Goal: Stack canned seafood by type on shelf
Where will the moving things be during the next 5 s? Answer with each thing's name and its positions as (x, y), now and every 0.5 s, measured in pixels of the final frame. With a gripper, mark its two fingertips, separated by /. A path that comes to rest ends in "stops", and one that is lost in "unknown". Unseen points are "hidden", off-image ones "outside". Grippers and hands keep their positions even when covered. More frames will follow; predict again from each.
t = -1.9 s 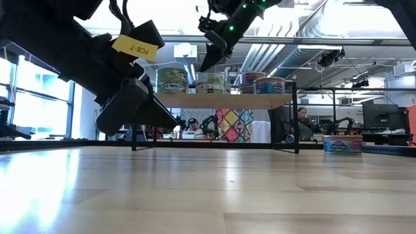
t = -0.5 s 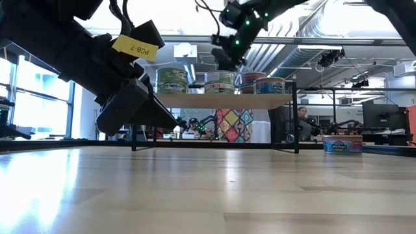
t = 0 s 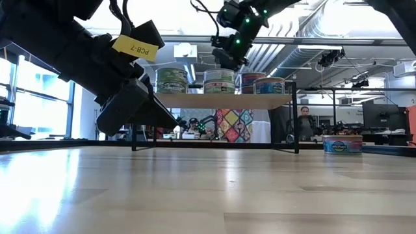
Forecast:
blue and pink seafood can: (343, 145) (343, 145) (343, 145) (342, 145) (342, 145) (342, 145) (323, 147) (305, 150) (291, 150) (291, 150) (281, 150)
robot's left gripper: (173, 121)/(175, 125) (174, 121)/(175, 125) (173, 120)/(174, 124) (187, 115)/(189, 118) (204, 109)/(206, 111) (204, 108)/(206, 111) (207, 104)/(209, 106) (225, 82)/(226, 83) (241, 77)/(241, 79) (267, 99)/(266, 110) (263, 109)/(257, 126)
robot's right gripper: (219, 85)/(219, 85) (218, 64)/(218, 64) (250, 39)/(250, 39) (344, 97)/(344, 97) (336, 115)/(336, 115) (340, 138)/(340, 138) (336, 143)/(336, 143) (308, 132)/(308, 132) (337, 105)/(307, 102) (318, 149)/(295, 134) (292, 143)/(291, 142)

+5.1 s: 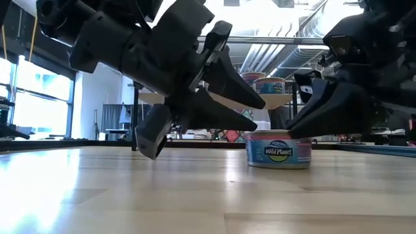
blue and pink seafood can: (279, 150) (276, 138) (269, 130) (264, 124) (262, 119) (259, 114) (256, 117) (252, 125) (259, 119) (265, 112) (278, 85)
robot's left gripper: (263, 108)/(256, 127) (264, 111)/(252, 143) (264, 118)/(258, 150) (254, 130)/(249, 158) (250, 121)/(246, 149) (248, 114)/(244, 143) (245, 113)/(243, 136) (249, 107)/(250, 129) (259, 93)/(263, 106) (260, 92)/(264, 105) (225, 91)/(227, 112)
robot's right gripper: (291, 137)/(290, 137) (279, 112)/(279, 111) (262, 103)/(262, 103) (264, 103)/(264, 103) (264, 99)/(264, 99) (260, 92)/(260, 92) (264, 85)/(264, 85) (279, 67)/(268, 71) (283, 114)/(262, 96) (269, 121)/(257, 107) (283, 74)/(274, 66)

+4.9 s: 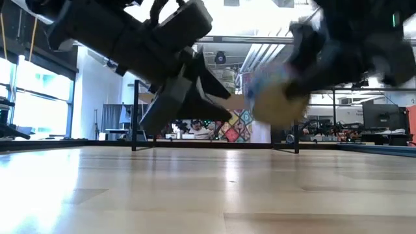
blue and pink seafood can: (278, 96) (278, 40) (272, 59) (273, 65) (273, 66) (273, 67) (276, 70) (303, 76) (360, 144) (360, 145) (356, 145)
robot's left gripper: (232, 95)/(232, 116) (220, 97)/(223, 115) (220, 98)/(223, 115) (220, 98)/(223, 115) (220, 98)/(223, 116) (222, 100)/(225, 117) (222, 100)/(225, 117) (222, 100)/(225, 117) (222, 100)/(225, 117) (222, 99)/(226, 116) (224, 97)/(227, 113)
robot's right gripper: (283, 97)/(273, 88) (280, 44)/(276, 33) (272, 65)/(269, 56) (272, 71)/(269, 61) (272, 73)/(266, 60) (265, 68)/(261, 55) (271, 73)/(263, 62) (270, 72)/(263, 60) (287, 76)/(278, 68) (362, 112)/(357, 107) (347, 127)/(347, 127)

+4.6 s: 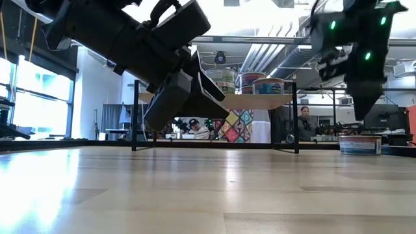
blue and pink seafood can: (360, 145) (355, 145) (350, 146) (336, 147) (308, 148) (281, 150) (267, 148) (263, 148) (246, 150) (246, 149) (255, 149)
robot's left gripper: (223, 98)/(226, 115) (224, 97)/(227, 113) (226, 97)/(230, 113) (229, 99)/(231, 115) (239, 100)/(238, 114) (261, 111)/(252, 129) (282, 79)/(272, 92) (252, 137)/(241, 154) (276, 108)/(266, 125) (246, 140)/(234, 155) (242, 142)/(242, 143)
robot's right gripper: (360, 119)/(360, 115) (350, 128)/(350, 128) (356, 142)/(356, 142) (339, 144)/(339, 144) (278, 122)/(278, 122) (309, 121)/(282, 118) (306, 120)/(296, 109) (290, 124)/(276, 116) (296, 115)/(289, 107) (294, 122)/(280, 115) (300, 118)/(283, 108)

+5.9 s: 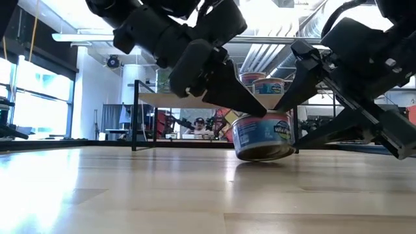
blue and pink seafood can: (263, 136) (268, 129) (268, 131) (273, 84) (273, 60) (273, 62) (274, 66) (271, 69) (265, 72) stops
robot's left gripper: (263, 113)/(263, 113) (269, 105)/(269, 105) (269, 104)/(269, 104) (227, 104)/(227, 106) (212, 118)/(213, 121) stops
robot's right gripper: (293, 146)/(273, 117) (285, 147)/(267, 119) (282, 141)/(272, 126) (301, 116)/(290, 104) (278, 46)/(273, 36) (276, 67)/(273, 60) (276, 72)/(271, 64) (271, 72)/(267, 65) (269, 74)/(263, 66) (271, 73)/(265, 62) (271, 70)/(266, 59)

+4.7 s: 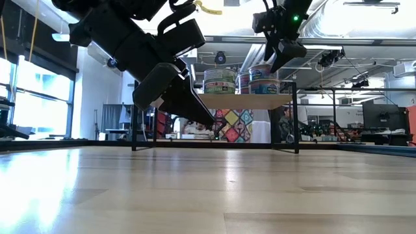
robot's left gripper: (211, 120)/(211, 123) (213, 117)/(213, 121) (214, 116)/(214, 119) (215, 115)/(215, 118) (215, 114)/(216, 117) (218, 108)/(220, 111) (194, 41)/(197, 42) (184, 38)/(187, 39) (172, 45)/(175, 47) stops
robot's right gripper: (271, 72)/(265, 61) (260, 57)/(258, 51) (253, 65)/(253, 65) (261, 80)/(261, 80) (267, 78)/(267, 78) (252, 57)/(252, 57) (224, 53)/(224, 53) (232, 73)/(232, 73) (236, 83)/(236, 83) (233, 85)/(233, 85) (229, 83)/(229, 83)

